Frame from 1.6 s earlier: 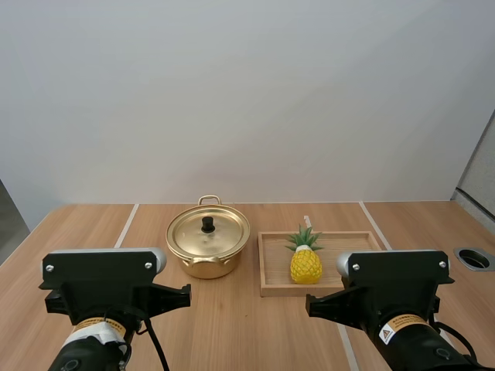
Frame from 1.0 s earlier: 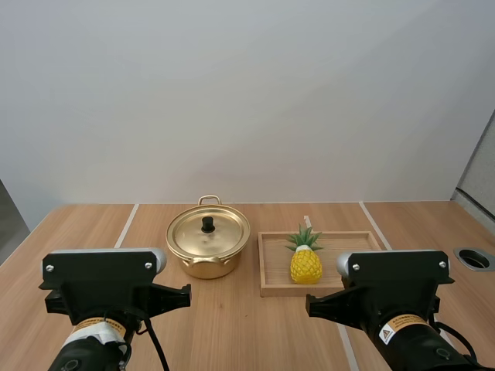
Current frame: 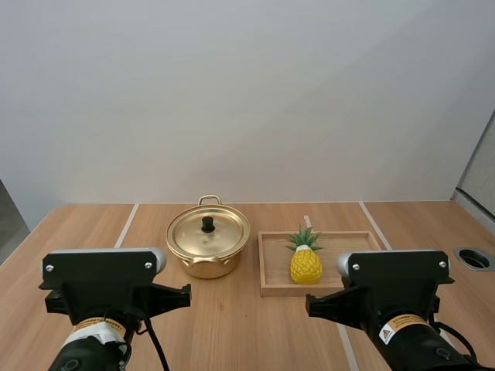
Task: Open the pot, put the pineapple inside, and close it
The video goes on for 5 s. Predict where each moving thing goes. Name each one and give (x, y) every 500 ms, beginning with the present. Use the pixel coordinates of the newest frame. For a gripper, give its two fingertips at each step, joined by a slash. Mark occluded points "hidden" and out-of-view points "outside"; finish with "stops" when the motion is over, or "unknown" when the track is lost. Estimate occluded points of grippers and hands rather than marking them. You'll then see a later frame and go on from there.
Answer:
robot's left gripper: (141, 265)/(141, 265) (141, 265)/(141, 265) (141, 265)/(141, 265) (141, 262)/(141, 262) (126, 186)/(126, 186) (101, 123)/(101, 123) (52, 8)/(52, 8) outside (148, 20)/(148, 20) (174, 70)/(174, 70) (180, 89)/(180, 89)
robot's right gripper: (349, 278)/(349, 278) (349, 278)/(349, 278) (349, 278)/(349, 278) (349, 275)/(349, 275) (358, 203)/(358, 203) (388, 115)/(388, 115) (431, 43)/(431, 43) outside (413, 36)/(413, 36) (386, 81)/(386, 81) (369, 129)/(369, 129)

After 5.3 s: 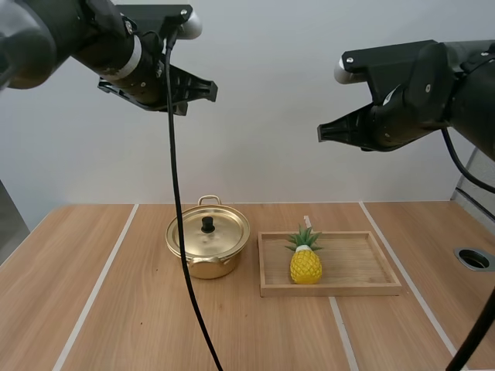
gold pot lid with black knob: (208, 231) (208, 231) (208, 231) (208, 231) (208, 231) (208, 231) (208, 231) (208, 231) (209, 231) (205, 203) (194, 134)
robot's left gripper: (183, 104)/(183, 104) (189, 139)/(189, 139) (173, 152)/(209, 160) (176, 156)/(212, 163) (184, 195)/(217, 200) (193, 218)/(224, 223) (197, 225)/(226, 231) (200, 223)/(227, 230) (204, 223)/(223, 229) (206, 220)/(216, 223) (198, 136)/(210, 140)

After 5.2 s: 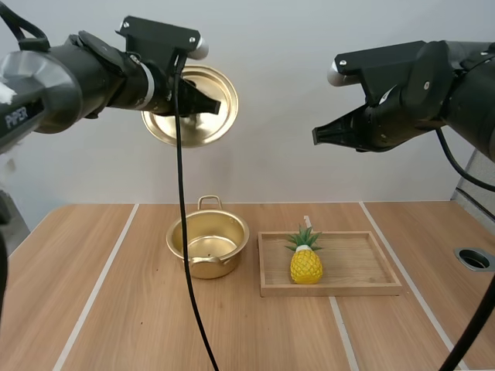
gold pot lid with black knob: (189, 106) (160, 41) (142, 6) (135, 0) stops
robot's left gripper: (187, 100)/(200, 104) (147, 25)/(165, 30) outside outside stops
robot's right gripper: (355, 139)/(355, 139) (355, 139)/(355, 139) (353, 139)/(353, 139) (340, 141)/(340, 141) (315, 167)/(315, 167) (311, 192)/(311, 192) (307, 209)/(307, 209) (304, 221)/(307, 220) (291, 224)/(320, 217) (295, 246)/(324, 239) (293, 267)/(324, 257)

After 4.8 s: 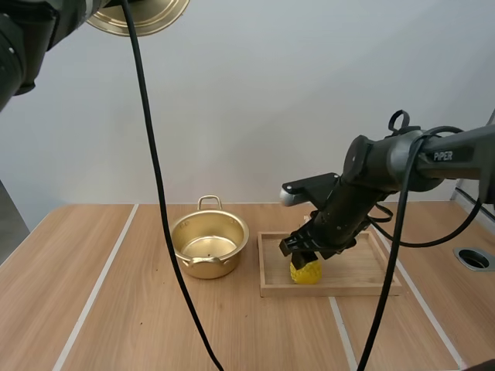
toy pineapple: (306, 258) (304, 258) (304, 258) (306, 257) (307, 244) (316, 177) (318, 154) (311, 147) (287, 155) (256, 179) (224, 203)
robot's right gripper: (295, 265)/(324, 255) (291, 264)/(322, 254) (287, 269)/(317, 261) (288, 273)/(316, 266) (288, 267)/(317, 259) (293, 195)/(325, 186) (295, 162)/(331, 156) (291, 160)/(327, 154) (247, 165)/(282, 153) (194, 205)/(225, 185) (197, 223)/(226, 203)

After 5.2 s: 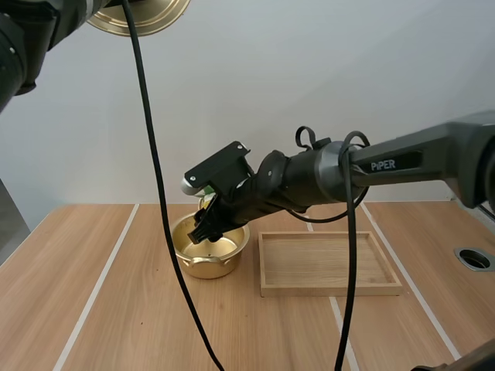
toy pineapple: (211, 213) (209, 222) (203, 227) (201, 232) (203, 235) stops
robot's right gripper: (200, 229)/(227, 209) (205, 241)/(231, 221) (193, 233)/(218, 215) (189, 250)/(214, 231) (191, 251)/(215, 233) (193, 252)/(217, 235) (189, 257)/(215, 240) (191, 258)/(217, 242) (190, 257)/(217, 241) (179, 239)/(208, 222) (179, 209)/(208, 192)

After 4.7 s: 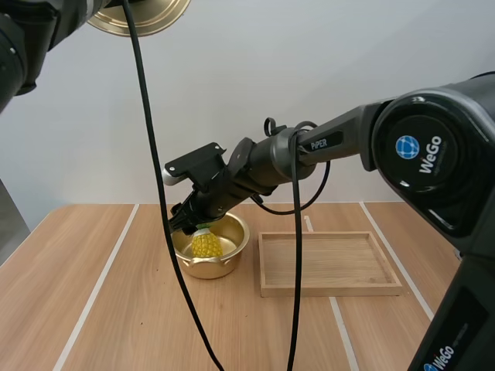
gold pot lid with black knob: (135, 0) (135, 0) (135, 0) (135, 0) (135, 0) (141, 13) (169, 76) (196, 139) (203, 178) (205, 200) (207, 213)
robot's left gripper: outside outside outside outside outside outside (182, 38)/(200, 43) (195, 92)/(210, 96) (199, 174)/(212, 179) (200, 192)/(212, 197) (204, 205)/(215, 209)
robot's right gripper: (177, 227)/(206, 211) (191, 183)/(221, 167) (255, 96)/(293, 84) (322, 57)/(364, 46) (365, 66)/(366, 66) (382, 65)/(382, 65) (374, 87)/(374, 87) (373, 88)/(373, 88) (369, 95)/(369, 95) (362, 94)/(362, 94) (362, 94)/(362, 94)

